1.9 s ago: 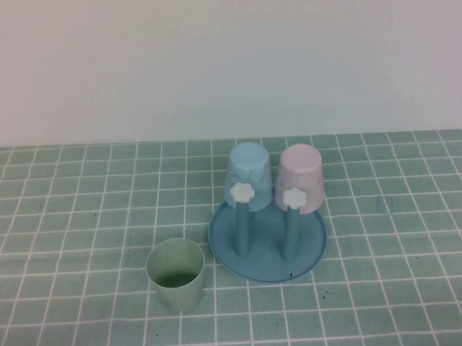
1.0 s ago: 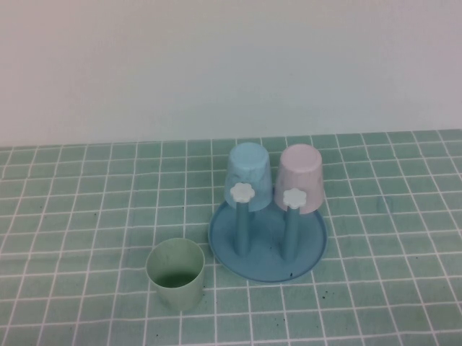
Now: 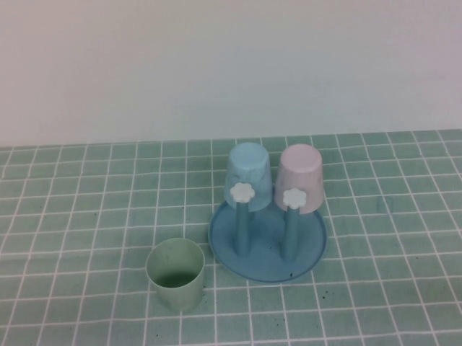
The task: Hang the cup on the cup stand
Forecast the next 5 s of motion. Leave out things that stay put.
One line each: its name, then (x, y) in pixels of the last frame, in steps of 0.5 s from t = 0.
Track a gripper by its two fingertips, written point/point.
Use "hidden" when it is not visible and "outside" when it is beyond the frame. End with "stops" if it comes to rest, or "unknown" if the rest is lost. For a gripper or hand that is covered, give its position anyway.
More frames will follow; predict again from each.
green cup: (176, 274) (176, 274) (176, 274) (176, 274) (176, 274) (176, 274) (176, 272) (203, 260) (322, 246) (374, 263) (417, 278)
robot's left gripper: outside outside outside outside/(0, 262) (87, 228)/(116, 226) (149, 241)/(176, 245) (167, 263)/(183, 266) (169, 244)/(169, 244) (320, 240)/(320, 240) (397, 273)/(398, 273) (400, 257)/(400, 257)
robot's right gripper: outside outside outside outside outside outside outside outside outside outside (437, 334)/(452, 243)

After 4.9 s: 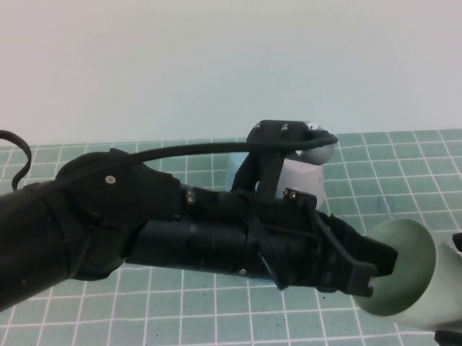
green cup: (416, 278) (423, 282) (433, 278) (434, 284) (435, 287) (434, 285) (432, 278) (433, 272) (440, 269) (441, 263) (430, 261)
robot's left gripper: (399, 261)/(400, 261) (414, 269)/(414, 269) (430, 261)/(431, 261) (434, 274)/(434, 274) (427, 275)/(448, 286) (424, 270)/(449, 286) (358, 220)/(377, 227) (374, 231)/(392, 247) (425, 256)/outside (455, 279)/outside outside
robot's right gripper: (440, 333)/(455, 243) (434, 341)/(445, 248) outside/(453, 261) (440, 345)/(450, 265) (442, 345)/(449, 269) (442, 344)/(450, 268) (440, 334)/(450, 259) (442, 326)/(453, 253) (442, 325)/(454, 252) (440, 320)/(454, 247) (434, 314)/(452, 235)

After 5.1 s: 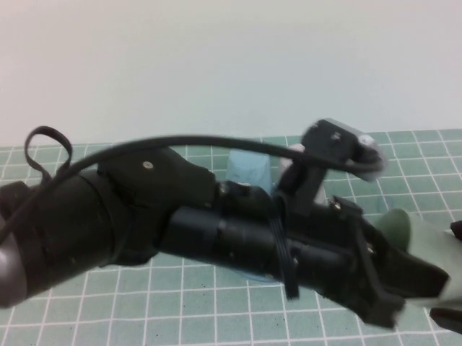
green cup: (427, 261) (348, 141) (339, 142) (338, 151) (348, 163) (402, 202) (442, 227) (456, 213) hidden hidden hidden
robot's left gripper: (451, 281)/(452, 281) (364, 144)/(364, 144) (356, 137)/(356, 137) (355, 137)/(355, 136) (354, 136)/(354, 135) (454, 202)/(455, 202) outside outside outside outside outside
robot's right gripper: (435, 312)/(453, 233) (417, 249)/(458, 218) (416, 283)/(435, 291) outside outside outside outside outside outside outside outside

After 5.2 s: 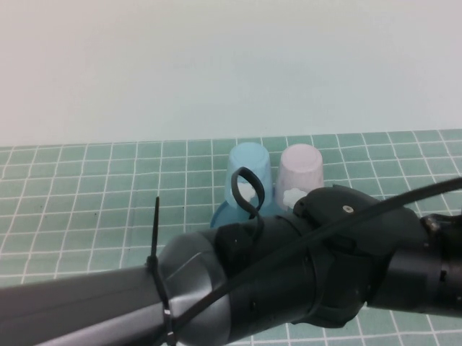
green cup: hidden hidden hidden hidden hidden (411, 156) (352, 136) (278, 146) (243, 174) (239, 187) (233, 216)
robot's left gripper: outside outside outside outside (371, 110)/(371, 110) (239, 162)/(240, 162) (102, 173)/(103, 173) (56, 300)/(57, 300) (50, 343)/(51, 343) outside outside
robot's right gripper: outside outside outside outside outside (408, 117)/(435, 136) (327, 115)/(356, 105) (251, 140)/(272, 115) (216, 176)/(235, 143) (214, 187)/(232, 157) (212, 202)/(232, 167)

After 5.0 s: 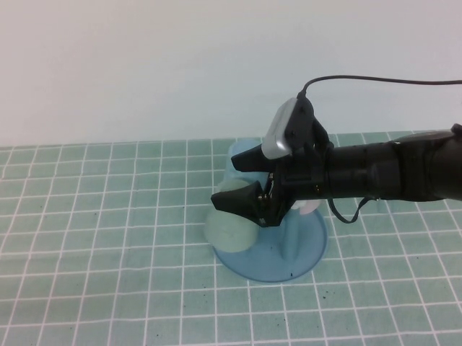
robot's right gripper: (212, 202)/(232, 167) (219, 144)/(234, 117) (267, 16)/(267, 16) outside outside outside outside outside outside outside outside

